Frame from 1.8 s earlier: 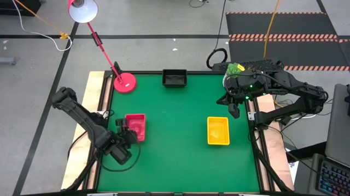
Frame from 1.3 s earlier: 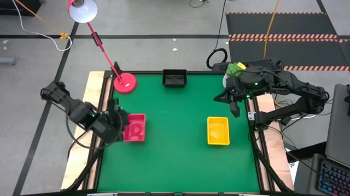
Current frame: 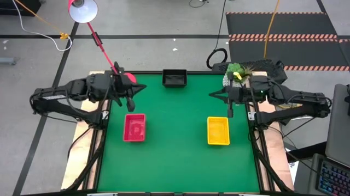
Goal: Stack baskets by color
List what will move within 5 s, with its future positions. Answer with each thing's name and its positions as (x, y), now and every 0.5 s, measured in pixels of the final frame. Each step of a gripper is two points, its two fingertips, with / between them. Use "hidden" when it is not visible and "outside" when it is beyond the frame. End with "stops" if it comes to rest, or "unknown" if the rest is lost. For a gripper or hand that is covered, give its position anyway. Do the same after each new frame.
robot's left gripper: (146, 86)/(146, 86) (152, 90)/(152, 90) (161, 100)/(161, 101) (158, 105)/(158, 105) (158, 103)/(158, 103) (157, 102)/(157, 102) (148, 104)/(148, 104) (144, 113)/(144, 113) (142, 114)/(142, 114) (140, 115)/(140, 115) (137, 115)/(137, 115)
robot's right gripper: (209, 94)/(209, 94) (219, 101)/(219, 101) (225, 105)/(225, 105) (222, 108)/(222, 108) (222, 110)/(222, 110) (218, 114)/(218, 114) stops

